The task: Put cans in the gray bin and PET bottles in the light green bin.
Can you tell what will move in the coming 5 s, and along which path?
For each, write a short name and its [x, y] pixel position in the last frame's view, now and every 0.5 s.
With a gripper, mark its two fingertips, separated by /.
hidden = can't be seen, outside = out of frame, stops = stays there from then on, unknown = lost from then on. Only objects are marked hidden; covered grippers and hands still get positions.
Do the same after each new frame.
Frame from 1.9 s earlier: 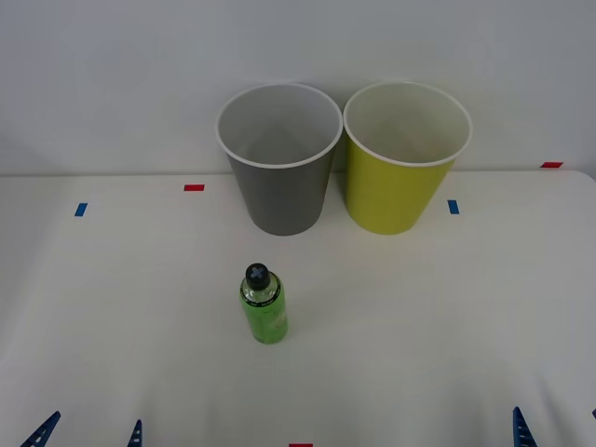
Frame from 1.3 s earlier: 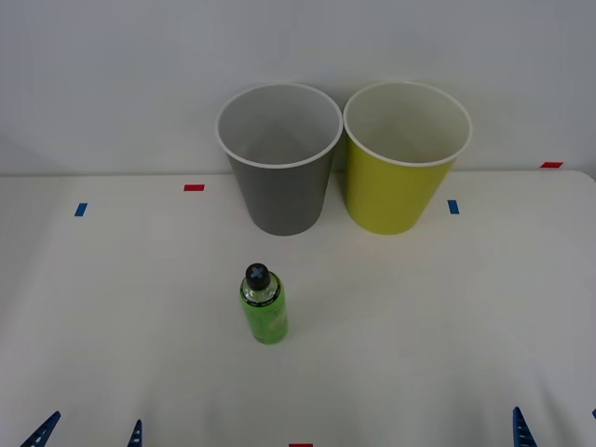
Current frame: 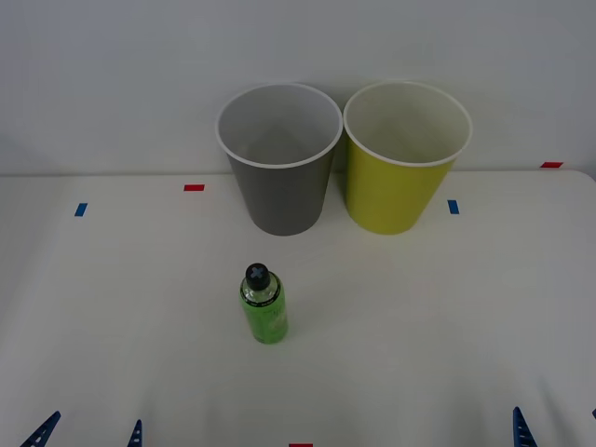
green PET bottle with black cap: [264, 305] [264, 305] [264, 305] [264, 305] [264, 305] [264, 305] [264, 305] [264, 305] [264, 305] [263, 301] [263, 291]
robot's left gripper: [136, 425]/[60, 416] [136, 425]/[60, 416] [144, 429]/[71, 414] [180, 398]/[112, 369] [224, 374]/[163, 335] [262, 353]/[206, 312] [278, 336]/[225, 296] [303, 315]/[251, 278] [307, 308]/[255, 270] [294, 297]/[268, 277] [288, 292]/[278, 284]

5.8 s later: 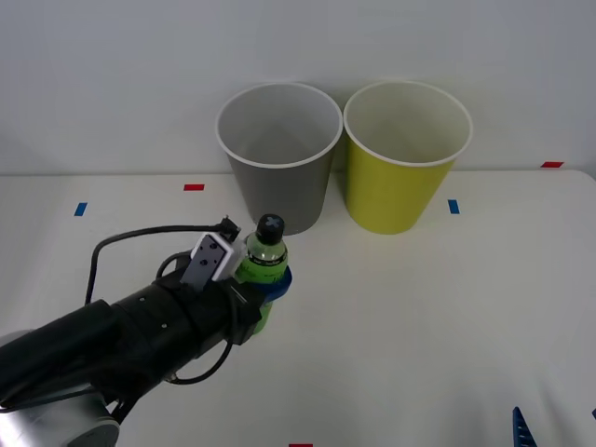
green PET bottle with black cap: [262, 276] [236, 214] [237, 134] [282, 76] [355, 32] [412, 16] [418, 28] [418, 36] [425, 41] [428, 54] [412, 101]
robot's left gripper: [283, 263]/[272, 253] [261, 201]/[248, 192] [256, 130]/[241, 122] [305, 33]/[288, 25] outside outside [436, 5]/[422, 0] [433, 9]/[419, 4] [441, 16]/[427, 12] [467, 28]/[416, 12] [484, 20]/outside

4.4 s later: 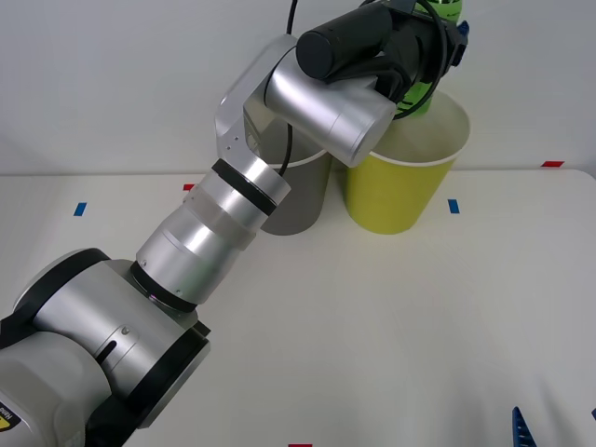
green PET bottle with black cap: [431, 45] [416, 91] [400, 138] [388, 175] stops
robot's left gripper: [461, 26]/[421, 14] [478, 24]/[405, 1] [461, 56]/[382, 29] [359, 126]/[286, 97] [282, 199]/[212, 172] [246, 239]/[179, 215] [228, 233]/[160, 213] [197, 298]/[133, 281] [176, 352]/[111, 339] [158, 378]/[88, 369] [159, 403]/[86, 395]

